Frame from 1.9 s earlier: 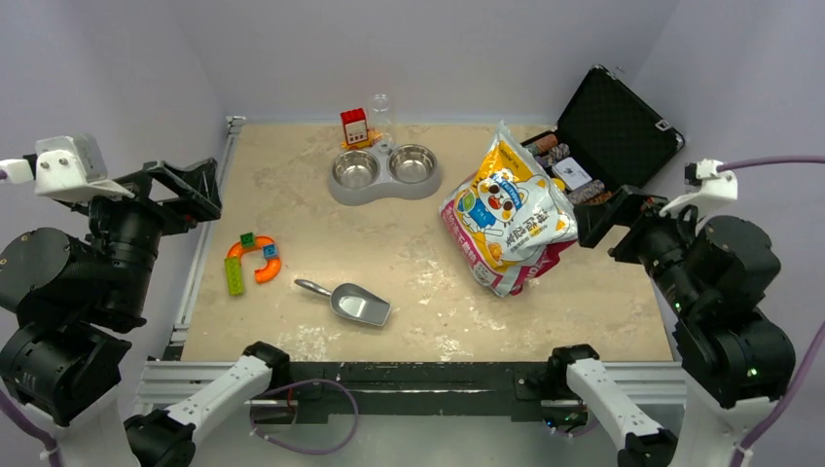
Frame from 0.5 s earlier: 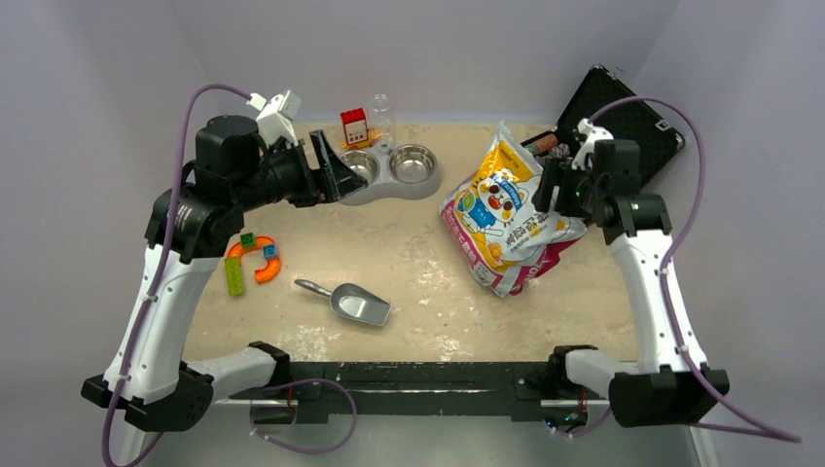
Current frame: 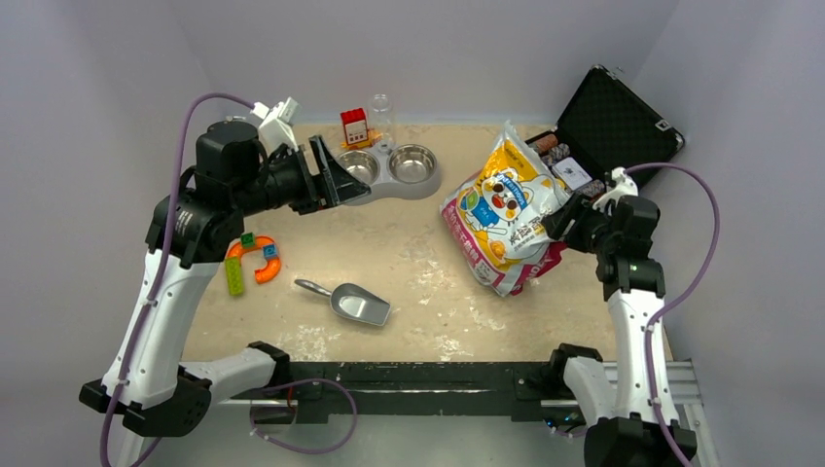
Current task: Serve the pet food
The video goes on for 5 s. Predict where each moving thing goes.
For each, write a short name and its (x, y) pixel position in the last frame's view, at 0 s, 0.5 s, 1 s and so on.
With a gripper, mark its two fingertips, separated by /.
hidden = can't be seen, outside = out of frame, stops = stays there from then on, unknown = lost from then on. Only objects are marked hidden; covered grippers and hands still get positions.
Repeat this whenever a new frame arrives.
colorful pet food bag: (505, 215) (481, 228) (458, 240) (453, 240) (455, 243) stops
robot's left gripper: (347, 194)/(369, 187) (366, 198)/(384, 178) (406, 228)/(418, 192) (422, 219)/(424, 215) (422, 217)/(422, 217) (419, 222)/(419, 222) (419, 224)/(419, 224) (420, 223)/(420, 223) (417, 235)/(422, 221) (398, 249)/(405, 230) (414, 227)/(417, 219)
robot's right gripper: (544, 220)/(564, 227) (505, 233)/(506, 233) (464, 261)/(465, 261) (456, 282)/(470, 272) (450, 227)/(478, 211) (419, 232)/(430, 223) (421, 231)/(428, 225) (423, 232)/(425, 230) (421, 235)/(421, 235) (428, 230)/(428, 229) (430, 227)/(430, 227)

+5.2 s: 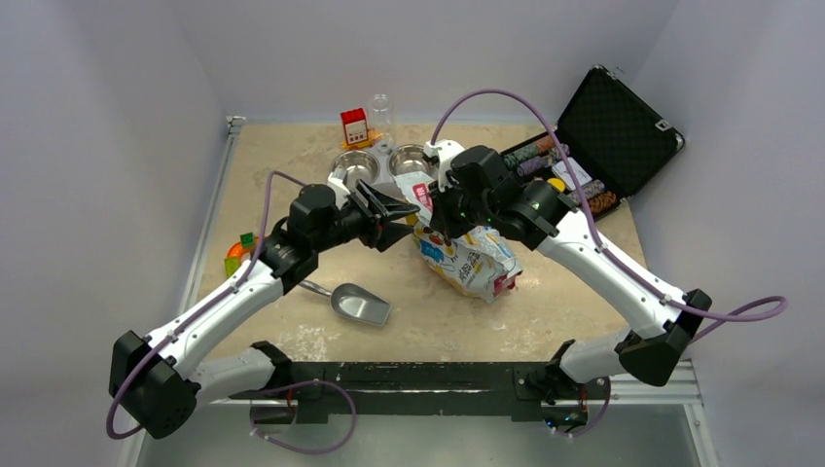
colorful pet food bag: (462, 241) (457, 241) (453, 241) (452, 241) (452, 241) (452, 241) (450, 243) (448, 246) (447, 247) stops
robot's left gripper: (412, 228)/(418, 209) (425, 214)/(425, 214) (419, 220)/(419, 220) (419, 220)/(419, 220) (419, 220)/(419, 220) (419, 220)/(419, 220) (418, 225)/(418, 225) (415, 233)/(415, 233) (413, 232)/(413, 232) (409, 232)/(409, 232) (384, 244)/(395, 217)
robot's right gripper: (432, 225)/(432, 225) (436, 234)/(443, 229) (479, 261)/(490, 252) (477, 266)/(485, 258) (475, 267)/(482, 258) (477, 263)/(483, 258) (480, 261)/(484, 257) (479, 256)/(481, 253) (457, 264)/(460, 257) (458, 268)/(458, 268) (446, 284)/(447, 284)

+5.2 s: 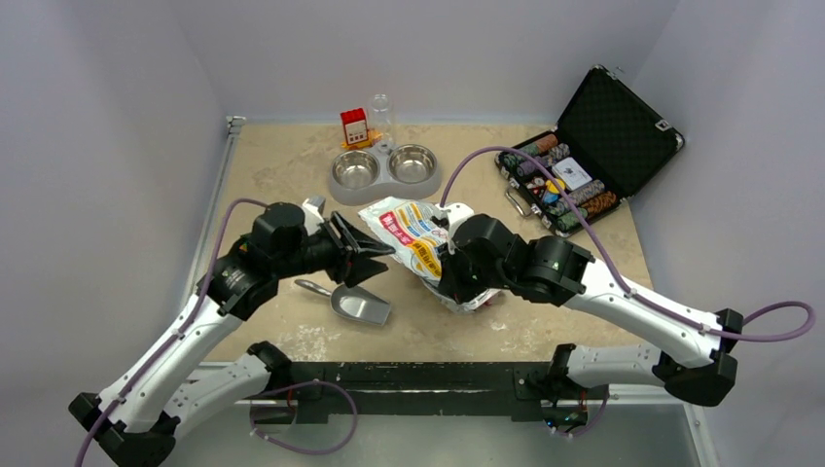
robot's left gripper: (388, 266)/(394, 250) (423, 289)/(426, 284) (430, 284)/(432, 281) (436, 283)/(436, 283) (430, 286)/(430, 286) (434, 279)/(434, 279) (418, 271)/(430, 252) (420, 248)/(421, 247) (412, 254)/(412, 254) (405, 259)/(405, 259) (407, 259)/(407, 259)
robot's right gripper: (441, 287)/(441, 287) (436, 281)/(436, 281) (438, 280)/(438, 280) (442, 276)/(442, 276) (434, 284)/(442, 277) (469, 248)/(470, 248) (456, 257)/(456, 257) (436, 247)/(459, 234) (447, 198)/(448, 198) (441, 217)/(478, 200) (461, 229)/(491, 226)

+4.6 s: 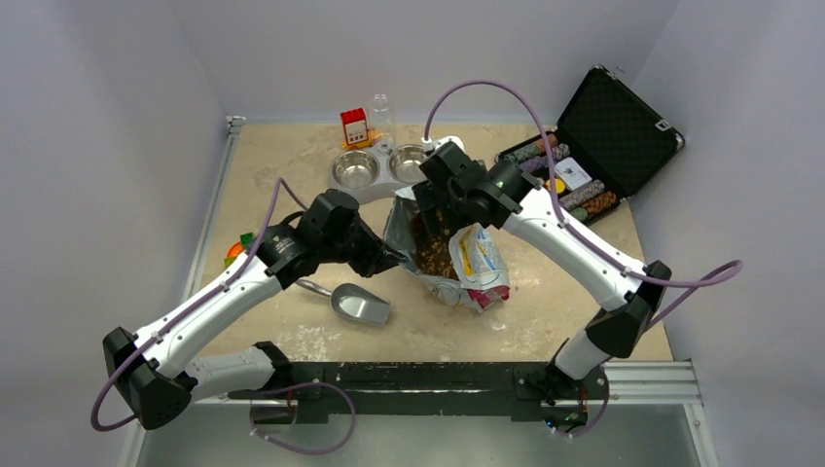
colorful pet food bag: (450, 249) (452, 248) (496, 243) (540, 239) (509, 292) (500, 292) (498, 293) (501, 297) (501, 292) (490, 282) (470, 272)
robot's left gripper: (405, 259)/(405, 259) (408, 258)/(408, 258) (412, 256)/(412, 256) (492, 217)/(492, 217) (412, 282)/(425, 278) (385, 279)/(399, 276) (389, 288)/(404, 277) (438, 300)/(449, 292) (444, 295)/(454, 284) (418, 312)/(428, 299) (435, 311)/(442, 300)
robot's right gripper: (438, 224)/(477, 209) (468, 223)/(472, 223) (481, 220)/(481, 220) (573, 205)/(573, 205) (474, 271)/(474, 271) (478, 276)/(478, 275) (476, 293)/(476, 293) (494, 284)/(496, 283) (505, 283)/(505, 283) (475, 258)/(475, 258) (433, 242)/(434, 242)

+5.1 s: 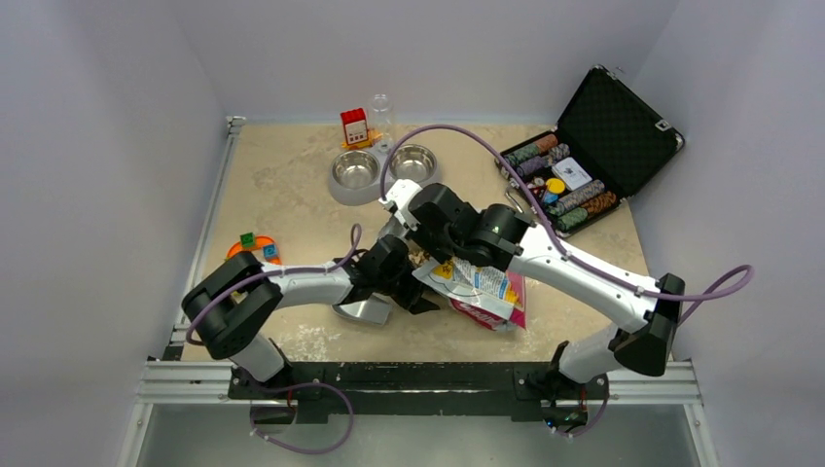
colorful pet food bag: (464, 270) (482, 261) (478, 266) (475, 274) (480, 277) stops
metal scoop: (353, 306) (351, 303) (351, 302) (351, 302) (351, 302) (352, 303) (376, 270) (385, 275) (384, 273) (383, 273) (385, 264)
robot's left gripper: (440, 306)/(446, 294) (465, 304)/(474, 289) (375, 262)/(397, 247) (317, 255)/(351, 249) (331, 279)/(363, 278) (339, 287)/(357, 293) (359, 278)/(359, 278) (356, 293)/(378, 280) (365, 303)/(381, 298) (374, 302)/(385, 296) (376, 289)/(385, 283)
robot's right gripper: (430, 240)/(430, 240) (491, 242)/(491, 242) (478, 265)/(478, 265) (464, 289)/(464, 289) (476, 293)/(477, 293) stops

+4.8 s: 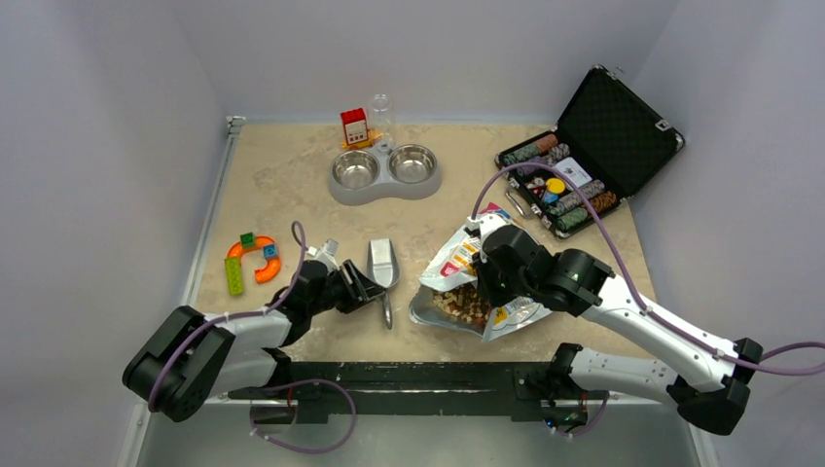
metal scoop: (383, 273) (390, 245) (393, 235) (393, 235) (393, 235) (393, 235) (386, 235) (378, 237) (366, 317) (401, 294) (411, 289)
robot's left gripper: (373, 295)/(384, 289) (380, 262)/(383, 260) (371, 264)/(390, 257) (373, 278)/(387, 268) (380, 272)/(384, 265) (381, 263)/(386, 255) (384, 258)/(386, 255) (363, 262)/(367, 259) (338, 339)/(344, 338) (384, 303)/(391, 302) (379, 311)/(385, 310)
robot's right gripper: (479, 291)/(479, 291) (480, 292)/(480, 292) (481, 291)/(481, 291) (481, 291)/(481, 291) (481, 291)/(481, 291) (481, 291)/(481, 291) (481, 289)/(481, 289) (482, 281)/(483, 281) (476, 275)/(477, 275) stops

